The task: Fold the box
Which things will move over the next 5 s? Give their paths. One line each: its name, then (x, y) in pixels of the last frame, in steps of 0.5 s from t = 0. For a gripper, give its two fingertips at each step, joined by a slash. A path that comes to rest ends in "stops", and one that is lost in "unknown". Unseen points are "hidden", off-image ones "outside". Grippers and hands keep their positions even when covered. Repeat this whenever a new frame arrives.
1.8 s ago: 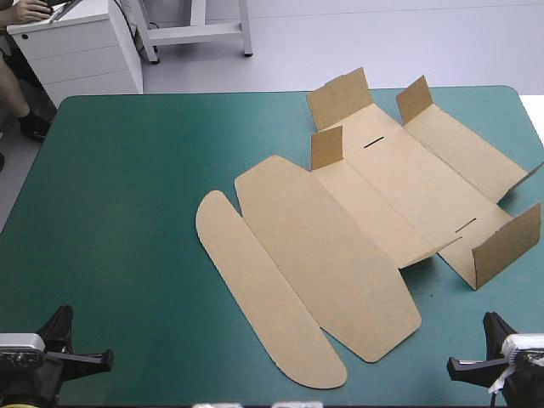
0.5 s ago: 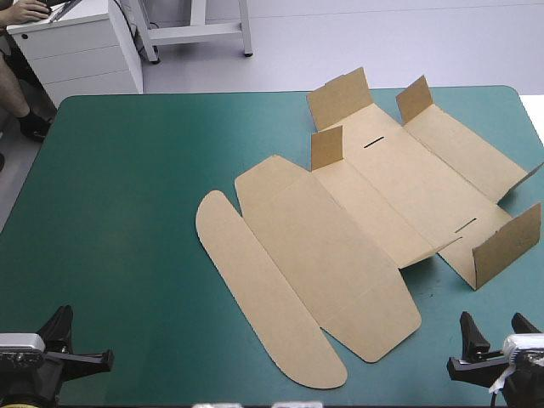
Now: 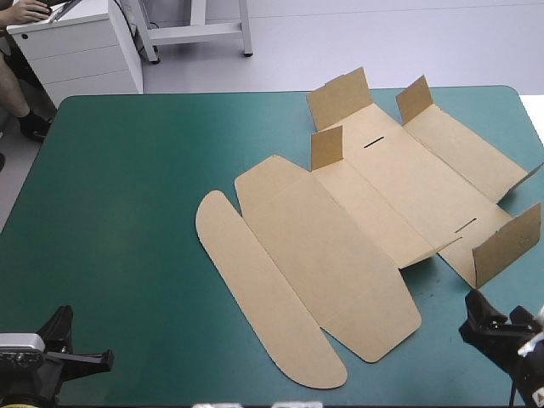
brown cardboard box: (370, 219) (370, 219) (370, 219) (370, 219) (368, 218) (352, 238) (347, 248) (326, 257) (295, 262) (282, 269) (280, 273)
right gripper: (472, 292)/(519, 308) (458, 243)/(481, 228) (430, 231)/(454, 251) (419, 234)/(437, 260) (422, 243)/(430, 252) (424, 230)/(427, 233) (412, 201)/(415, 204) (357, 181)/(362, 183) (310, 175)/(314, 176) (297, 180)/(301, 182) (299, 177)/(307, 183)

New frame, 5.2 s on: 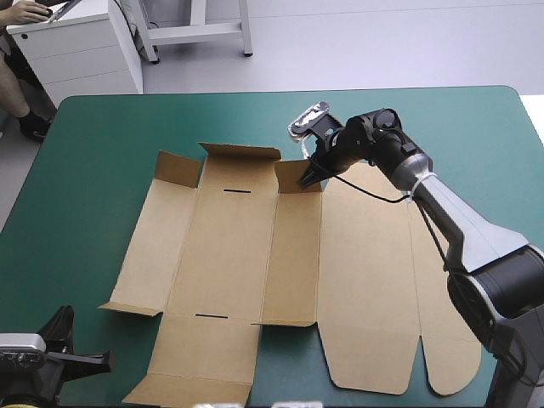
brown cardboard box: (280, 273) (280, 273) (280, 273) (280, 273) (280, 273) (280, 273) (280, 273) (281, 273) (283, 273) (281, 273) (284, 261)
left gripper: (63, 307)/(70, 307) (42, 308)/(91, 305) (42, 283)/(94, 281) (41, 220)/(95, 218) (75, 236)/(113, 232) (110, 252)/(131, 245) (143, 268)/(150, 259) (152, 269)/(162, 258) (160, 280)/(174, 270) (155, 277)/(162, 272) (167, 248)/(171, 246)
right gripper: (301, 173)/(312, 182) (344, 176)/(374, 187) (397, 205)/(440, 197) (426, 241)/(483, 234) (430, 250)/(486, 244) (434, 260)/(490, 255) (437, 269)/(493, 263) (439, 268)/(494, 263) (439, 268)/(494, 263) (439, 268)/(494, 263) (438, 273)/(493, 266)

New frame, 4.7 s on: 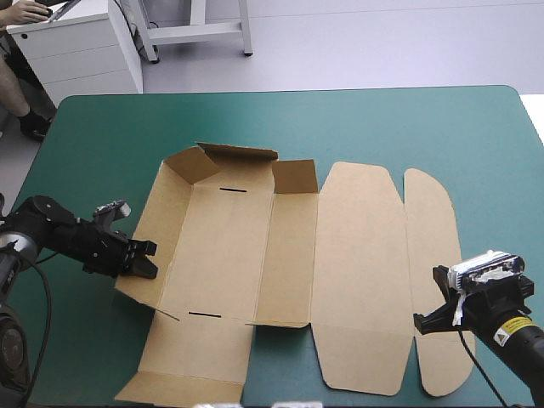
brown cardboard box: (280, 273) (287, 252) (295, 237) (303, 248) (305, 266) (306, 269) (305, 267) (320, 274) (323, 275) stops
left gripper: (152, 275)/(156, 272) (178, 227)/(182, 226) (207, 181)/(210, 183) (239, 158)/(241, 162) (246, 170)/(247, 175) (255, 176)/(255, 181) (256, 175)/(256, 180) (269, 182)/(269, 187) (271, 184)/(271, 189) stops
right gripper: (439, 268)/(494, 263) (438, 277)/(492, 267) (437, 284)/(490, 270) (437, 284)/(490, 270) (437, 284)/(490, 270) (437, 284)/(490, 270) (437, 284)/(490, 270) (431, 286)/(484, 275) (436, 230)/(486, 222) (442, 162)/(490, 157) (449, 144)/(494, 142)

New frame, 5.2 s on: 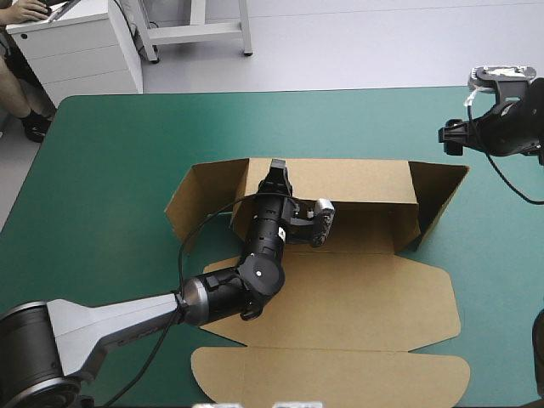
brown cardboard box: (326, 275) (326, 275) (326, 275) (321, 274) (317, 274) stops
right gripper: (452, 152)/(495, 150) (441, 167)/(481, 164) (446, 172)/(488, 181) (447, 180)/(486, 196) (435, 192)/(470, 209) (417, 207)/(447, 221) (398, 221)/(425, 233) (386, 228)/(413, 237) (378, 230)/(411, 235) (374, 230)/(410, 231) (373, 230)/(410, 225)

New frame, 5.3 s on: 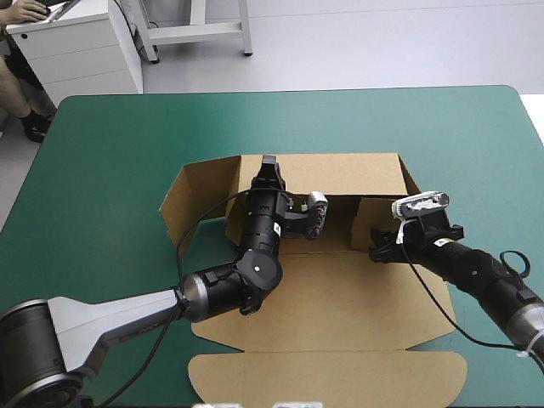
brown cardboard box: (314, 274) (311, 272) (311, 271) (312, 270) (314, 268) (315, 266) (315, 265) (310, 266) (303, 266) (296, 264) (301, 272)
left gripper: (269, 179)/(269, 184) (265, 178)/(265, 183) (266, 173)/(265, 192) (271, 171)/(268, 205) (279, 181)/(273, 218) (287, 192)/(278, 231) (212, 171)/(228, 184) (153, 172)/(173, 167) (103, 182)/(121, 162) (90, 184)/(107, 160) (91, 183)/(108, 159)
right gripper: (372, 230)/(411, 222) (382, 220)/(398, 217) (385, 216)/(394, 215) (385, 215)/(393, 213) (384, 212)/(393, 210) (383, 209)/(392, 207) (383, 208)/(392, 207) (380, 207)/(388, 206) (375, 206)/(383, 204) stops

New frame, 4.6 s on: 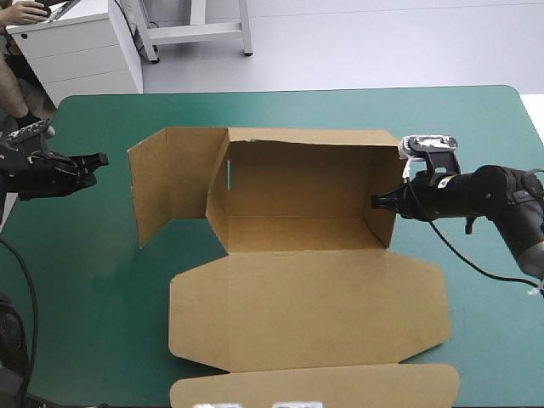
brown cardboard box: (297, 263) (302, 275) (309, 275) (315, 269) (317, 266) (317, 266) (317, 266) (316, 265) (303, 238) (295, 231) (296, 234)
left gripper: (90, 183)/(107, 159) (91, 183)/(108, 160) (92, 184)/(108, 160) (92, 184)/(108, 160) (92, 184)/(108, 161) (92, 185)/(108, 162) (92, 185)/(109, 163) (92, 185)/(109, 164) (92, 188)/(108, 169) (100, 193)/(113, 177) (112, 197)/(121, 186)
right gripper: (377, 201)/(384, 201) (377, 205)/(383, 205) (376, 199)/(382, 199) (376, 186)/(400, 186) (373, 186)/(410, 184) (365, 194)/(402, 191) (359, 202)/(395, 198) (370, 198)/(383, 196) (385, 166)/(392, 166) (391, 160)/(398, 159) (392, 160)/(399, 159)

